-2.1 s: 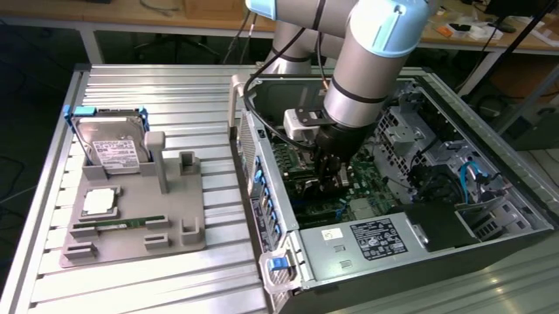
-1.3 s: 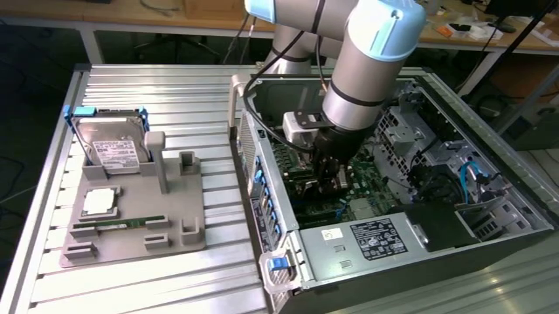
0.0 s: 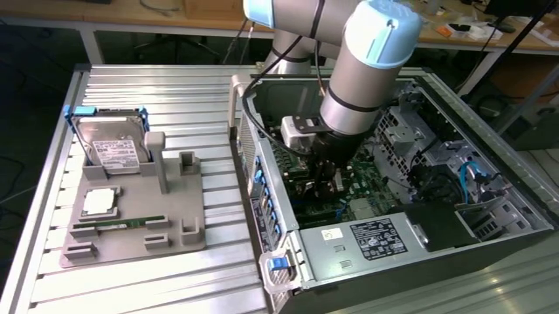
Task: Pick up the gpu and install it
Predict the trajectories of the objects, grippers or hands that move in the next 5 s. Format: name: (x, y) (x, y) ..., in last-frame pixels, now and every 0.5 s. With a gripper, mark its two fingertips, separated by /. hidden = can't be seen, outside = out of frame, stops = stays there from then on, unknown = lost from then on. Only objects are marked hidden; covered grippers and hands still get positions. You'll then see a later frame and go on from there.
gripper: (311, 186)/(315, 197) (310, 179)/(318, 201) (314, 169)/(323, 193) (315, 165)/(325, 189) (317, 170)/(323, 185) (318, 176)/(320, 180) (319, 178)/(319, 178) stops

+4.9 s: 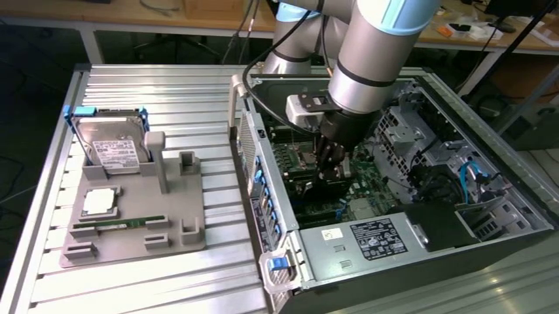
gripper: (318, 180)/(318, 181) (318, 179)/(318, 180) (319, 175)/(319, 176) (316, 173)/(316, 174) (311, 174)/(311, 174) (307, 174)/(307, 174) (305, 174)/(305, 175) (303, 174)/(303, 175) (302, 175)/(302, 175) (298, 175)/(298, 175) (292, 174)/(292, 175)

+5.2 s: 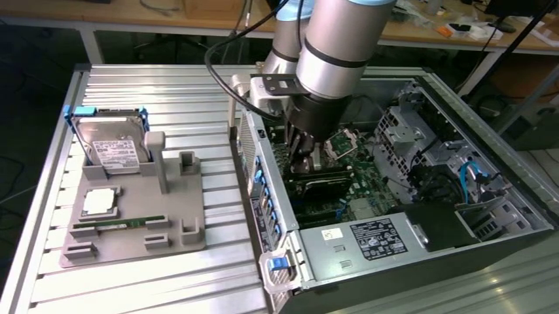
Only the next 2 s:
gripper: (289, 174)/(289, 174) (284, 171)/(284, 172) (280, 171)/(280, 171) stops

